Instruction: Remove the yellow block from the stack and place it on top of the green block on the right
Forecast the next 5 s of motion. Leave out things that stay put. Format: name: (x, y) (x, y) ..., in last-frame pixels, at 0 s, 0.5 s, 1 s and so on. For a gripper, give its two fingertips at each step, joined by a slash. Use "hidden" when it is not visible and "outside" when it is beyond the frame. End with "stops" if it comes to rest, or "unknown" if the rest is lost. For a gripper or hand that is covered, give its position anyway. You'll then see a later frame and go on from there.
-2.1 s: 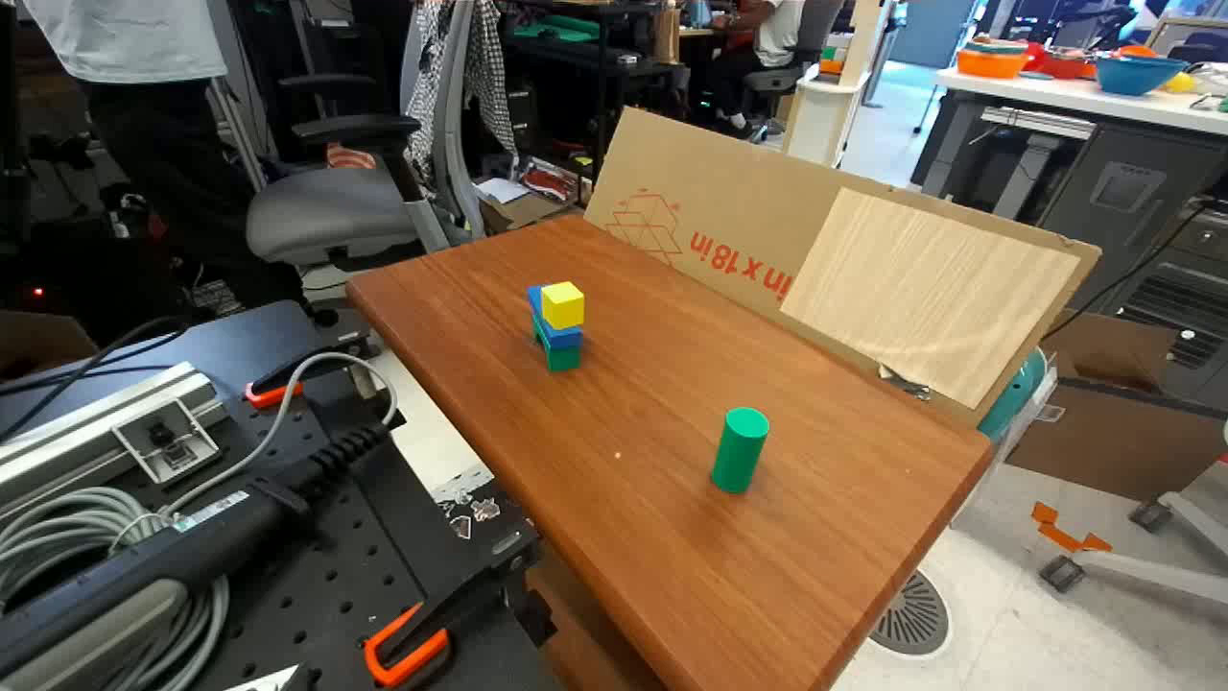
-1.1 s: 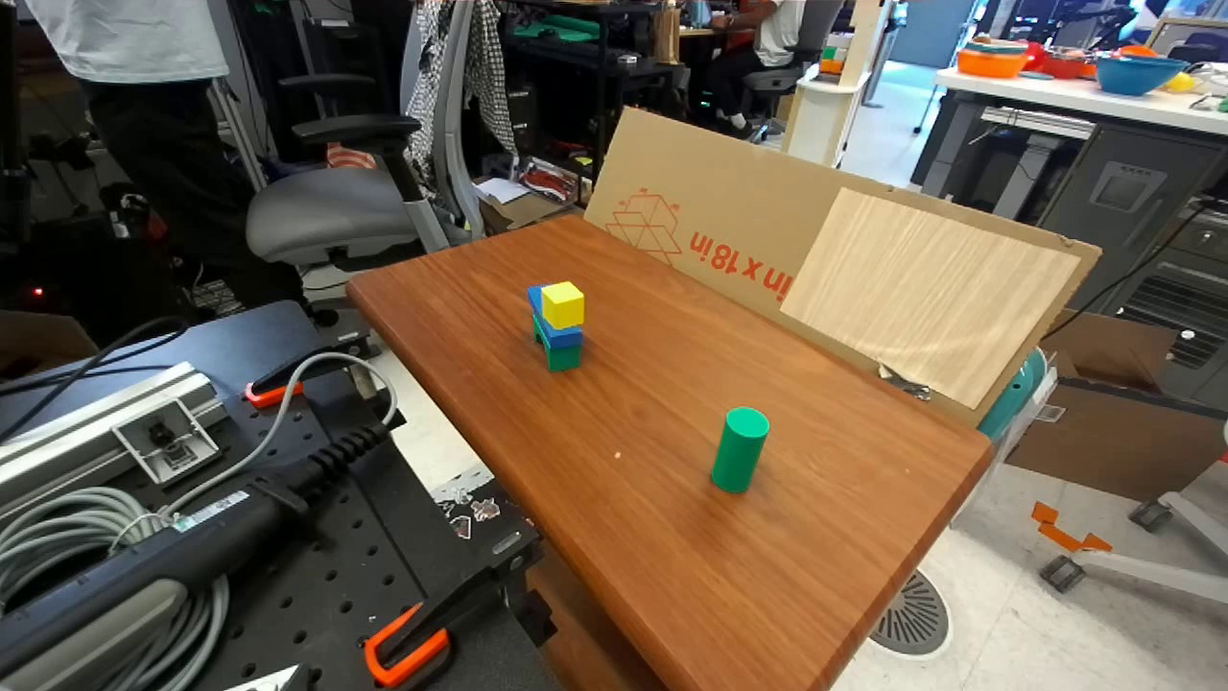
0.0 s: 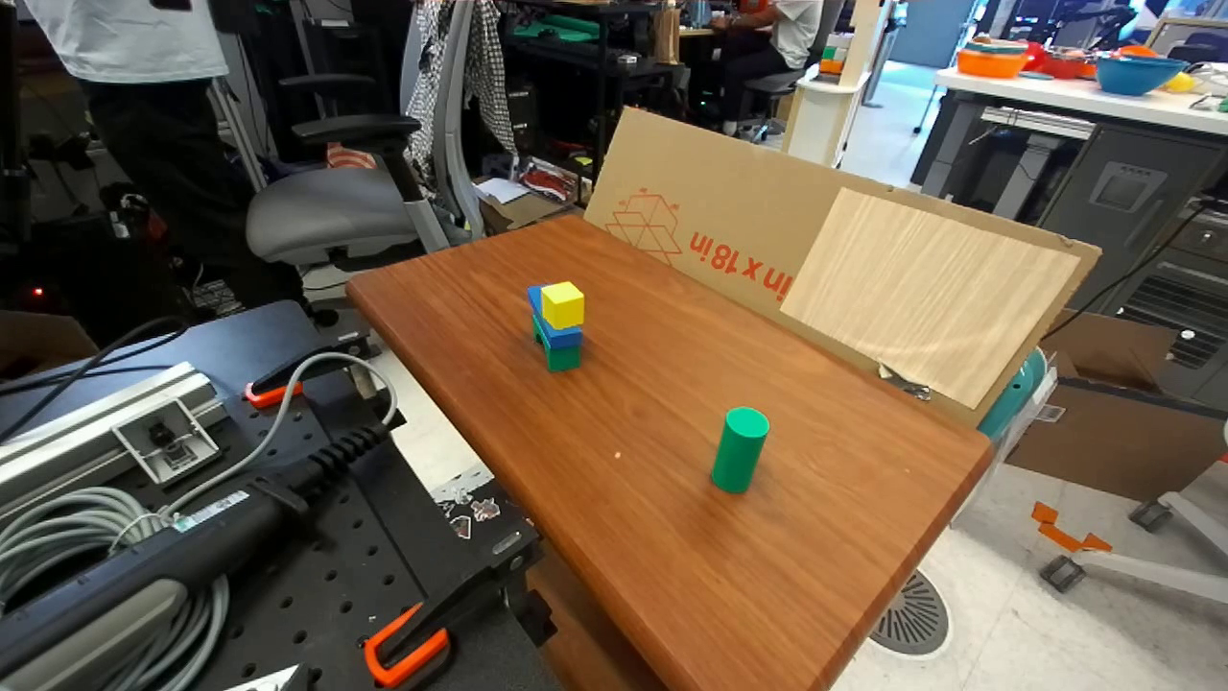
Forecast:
yellow cube block: (562, 305) (562, 305) (562, 305) (562, 305) (562, 305) (562, 305) (562, 305) (559, 300) (586, 264) (644, 268) (708, 310)
gripper: (238, 28)/(177, 8) (403, 156)/(354, 134) (473, 230)/(431, 204) (547, 252)/(507, 224) (576, 294)/(538, 262) (575, 305)/(539, 271) (575, 311)/(548, 283) (572, 314)/(559, 301) (590, 274)/(578, 262) (669, 267)/(654, 254) (728, 333)/(709, 315)

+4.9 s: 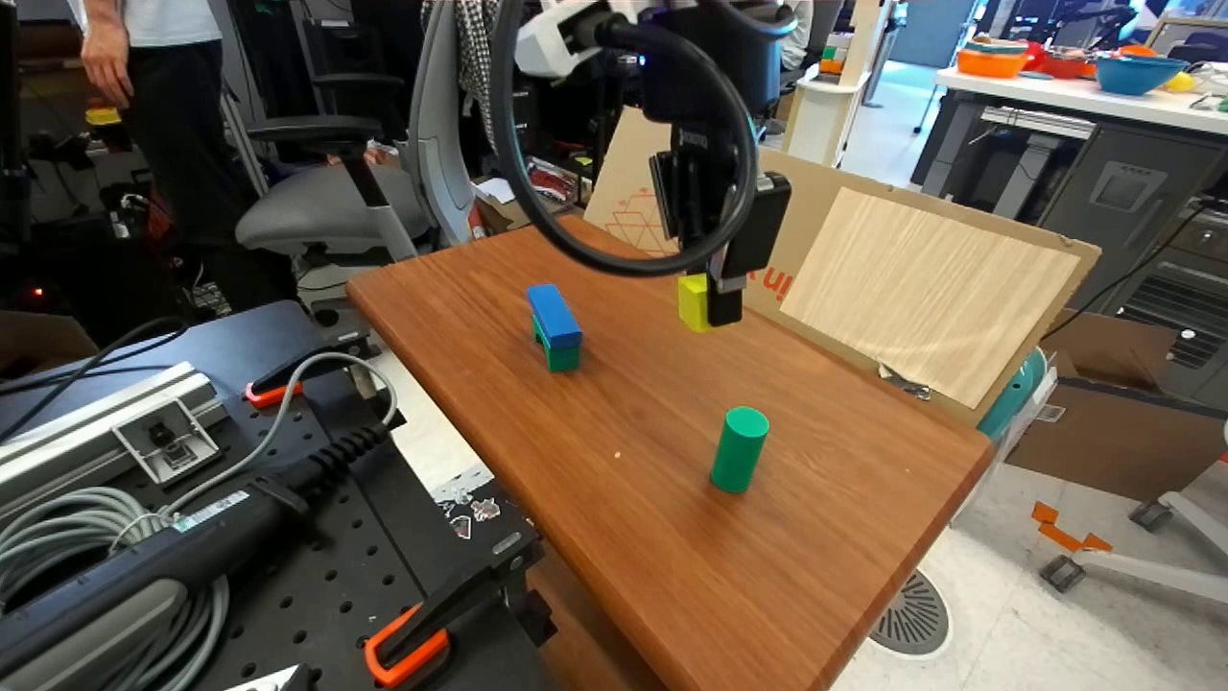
yellow cube block: (704, 301) (732, 366) (739, 388) (739, 409) (741, 414) (747, 395) (748, 391) (748, 405) stops
gripper: (724, 321)/(705, 304) (753, 392)/(733, 368) (756, 414)/(738, 387) (758, 457)/(739, 427) (756, 430)/(736, 403) (770, 405)/(750, 379) (762, 417)/(742, 390) (774, 429)/(733, 377) (783, 426)/(721, 354) (687, 282)/(624, 234) (586, 237)/(529, 194)

